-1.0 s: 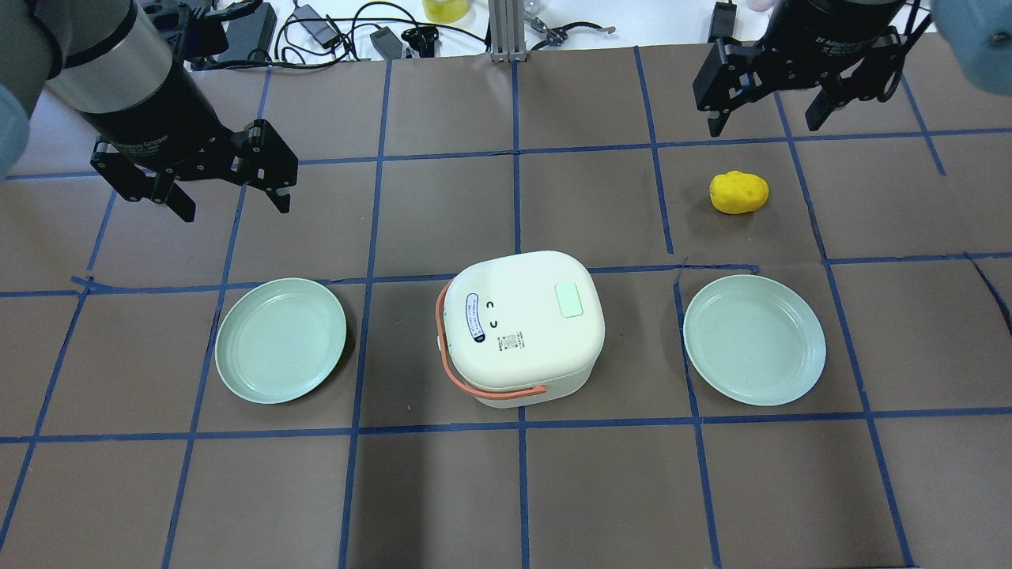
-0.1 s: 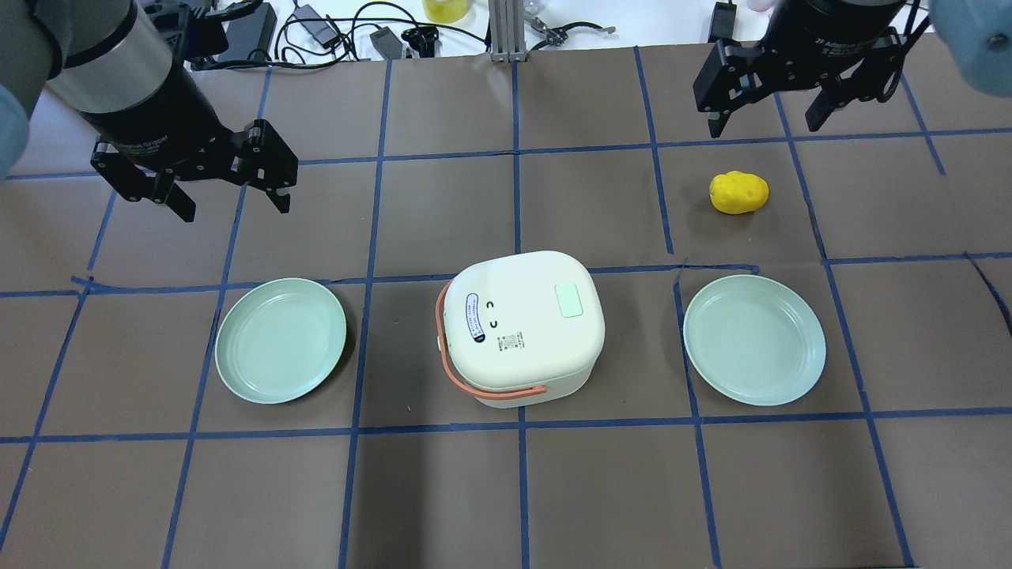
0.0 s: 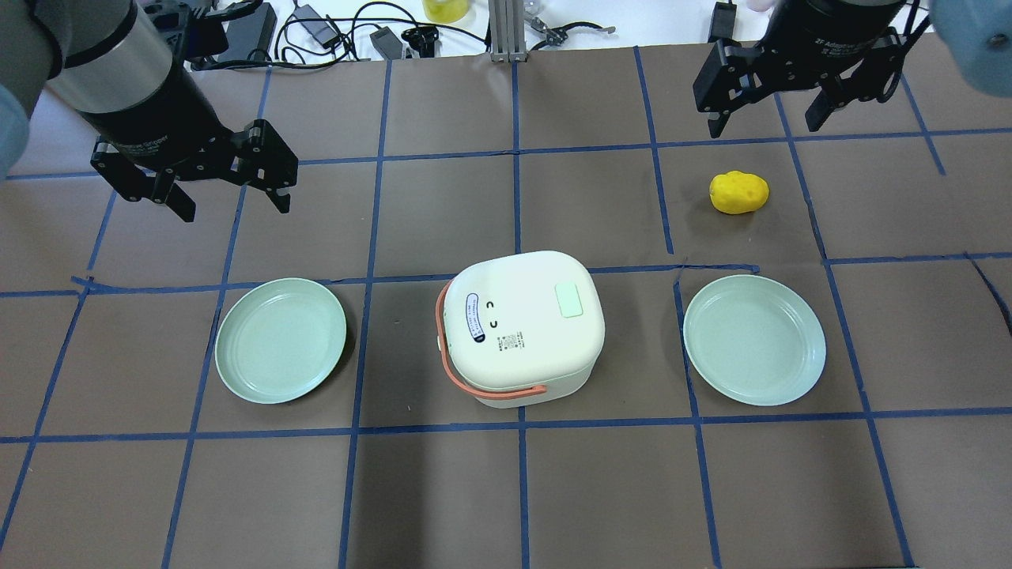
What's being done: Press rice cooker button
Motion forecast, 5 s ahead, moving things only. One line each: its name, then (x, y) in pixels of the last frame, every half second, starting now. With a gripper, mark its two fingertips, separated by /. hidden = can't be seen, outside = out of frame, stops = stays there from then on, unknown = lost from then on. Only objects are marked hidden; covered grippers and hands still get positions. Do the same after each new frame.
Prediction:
robot's right gripper: (717, 128)/(807, 123) (715, 131)/(804, 126) (690, 157)/(776, 151) (617, 228)/(674, 221) (613, 268)/(613, 268) (593, 283)/(593, 283) (585, 289)/(586, 289) (578, 296)/(578, 296) (573, 301)/(573, 301) (563, 278)/(585, 275) (583, 210)/(655, 202)

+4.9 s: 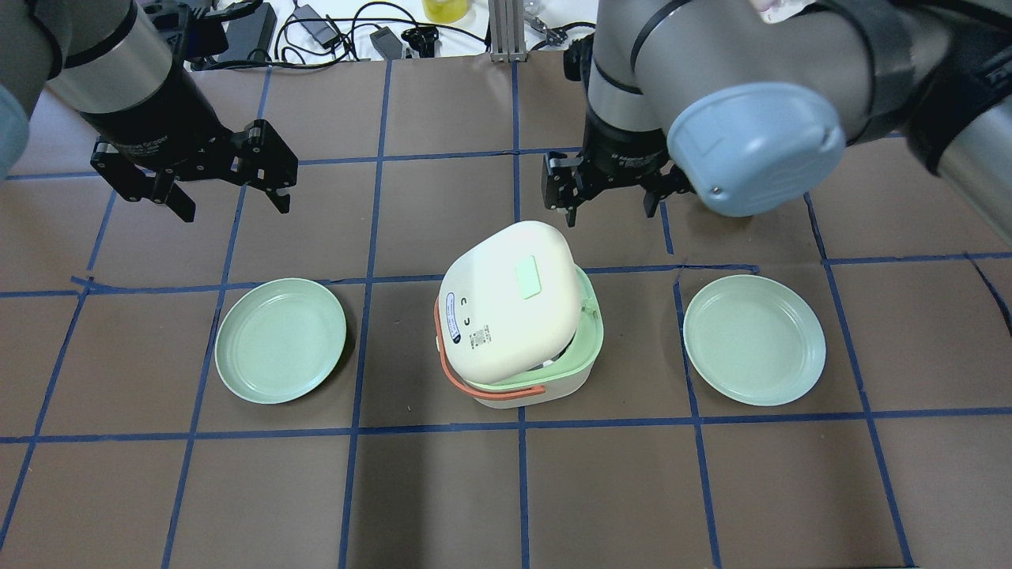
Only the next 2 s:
robot's right gripper: (576, 220)/(643, 213) (652, 152)/(735, 143) (694, 124)/(780, 115) (695, 106)/(782, 98) (696, 98)/(785, 95)

